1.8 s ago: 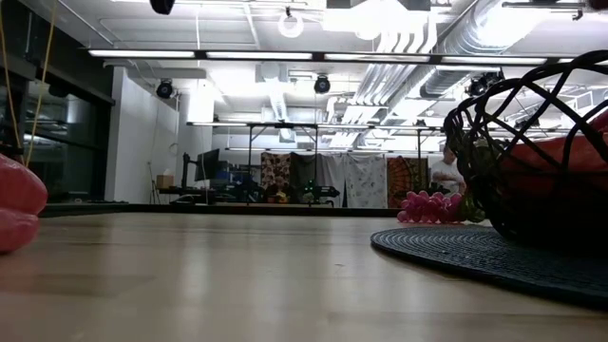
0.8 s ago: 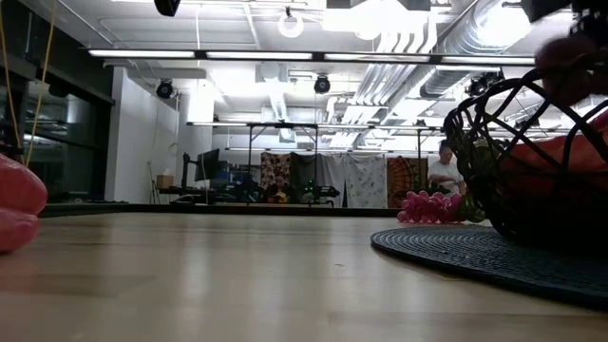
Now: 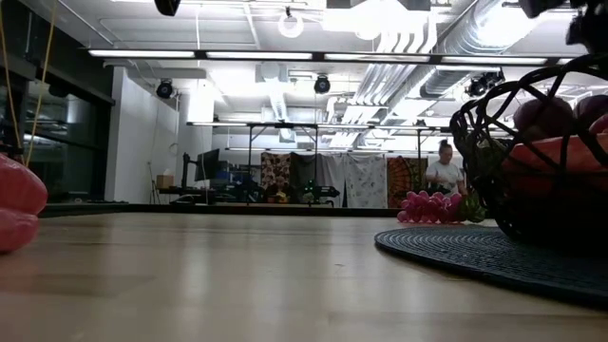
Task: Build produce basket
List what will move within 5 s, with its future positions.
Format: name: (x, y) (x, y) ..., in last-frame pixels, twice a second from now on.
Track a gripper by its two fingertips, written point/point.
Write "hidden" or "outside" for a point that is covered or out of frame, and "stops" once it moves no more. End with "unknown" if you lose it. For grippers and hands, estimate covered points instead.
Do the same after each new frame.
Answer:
pink grape bunch: (437, 208) (437, 208) (437, 208) (437, 208) (437, 208) (434, 207) (430, 190) (418, 119) (401, 2) (402, 2) hidden
robot's right gripper: outside outside outside/(411, 20) (442, 118)/(455, 124) (440, 183)/(464, 184) (429, 218)/(448, 213) (435, 212)/(448, 208) (415, 117)/(420, 121) (405, 0)/(404, 13) outside/(404, 7) outside

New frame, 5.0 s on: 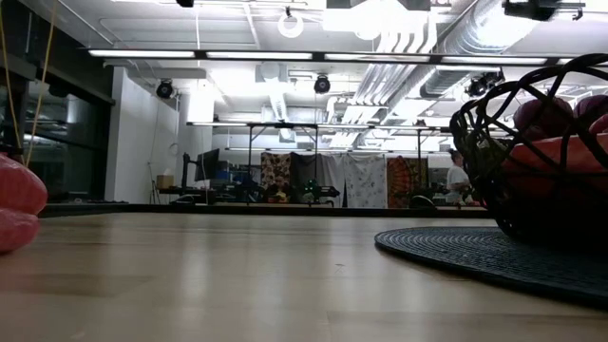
pink grape bunch: hidden (564, 40) (568, 87) (572, 109) stops
robot's left gripper: outside outside outside outside outside outside outside outside outside (208, 21)/outside (25, 48)/(81, 16)
robot's right gripper: outside outside outside outside outside/(452, 13) outside/(366, 33) outside/(369, 8) outside/(369, 8) outside/(369, 9) outside/(369, 11) outside/(370, 19)

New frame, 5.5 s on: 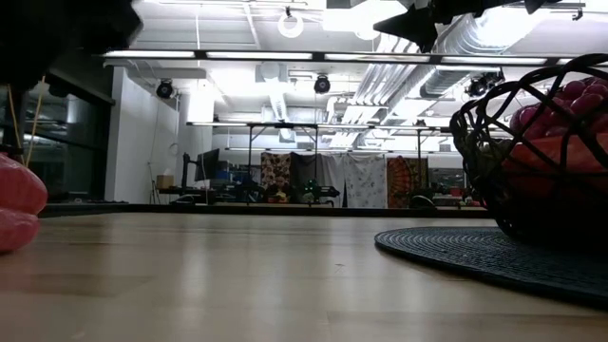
red bell pepper: (11, 203) (7, 204) (11, 203) (108, 121) (239, 9) (281, 4) (308, 11) (317, 17) (321, 21) (324, 16) (326, 8)
robot's left gripper: outside/(20, 82) outside/(26, 190) outside (108, 134)/(142, 100) (240, 14)/outside (291, 7)/outside (316, 15)/outside (320, 17)/outside (326, 23)/(325, 11) (326, 23)/(327, 6) (327, 12)/outside
robot's right gripper: outside/(371, 26) (373, 6)/(373, 33) (372, 12)/(374, 36) (371, 2)/(372, 29) outside outside/(363, 2) outside/(336, 10) outside/(329, 0) outside/(317, 11) outside/(319, 6) outside

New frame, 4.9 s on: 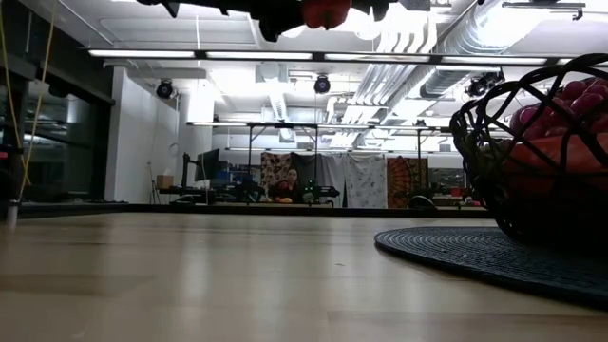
red bell pepper: (326, 7) (327, 12) (350, 3) hidden hidden hidden hidden hidden hidden hidden hidden
robot's left gripper: (327, 13)/outside (326, 22)/outside (295, 33)/(297, 12) outside outside outside outside outside outside outside outside
robot's right gripper: outside outside outside outside outside outside outside outside outside outside/(418, 5) outside/(361, 44)

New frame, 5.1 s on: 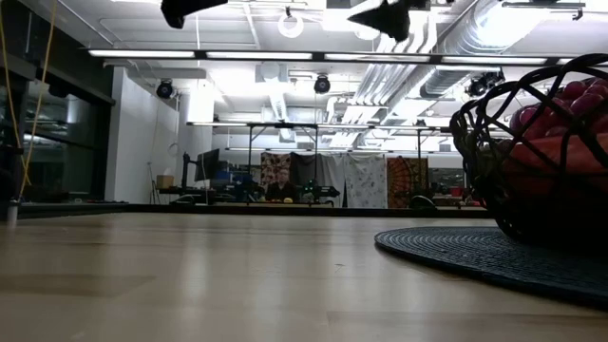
robot's left gripper: outside outside outside outside outside outside outside outside (127, 5)/(127, 5) (133, 62)/(133, 62) (133, 62)/(133, 62)
robot's right gripper: outside/(346, 20) outside outside/(343, 6) outside/(343, 8) outside/(343, 9) outside/(343, 9) outside/(343, 9) outside/(344, 11) outside/(345, 16) outside/(346, 20) outside/(349, 30)

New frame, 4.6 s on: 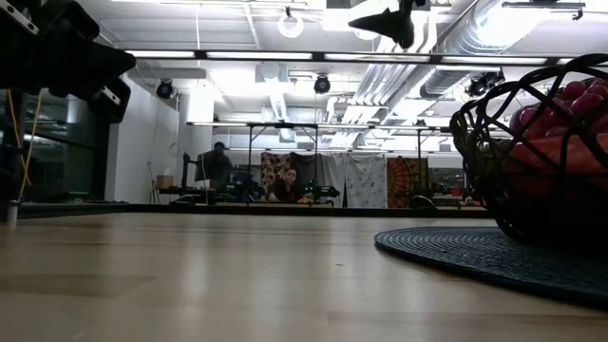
robot's right gripper: outside/(346, 22) outside/(351, 37) outside/(401, 23) outside/(442, 15) outside/(478, 13) (502, 2)/(501, 3) (477, 80)/(477, 80) (483, 79)/(483, 79) stops

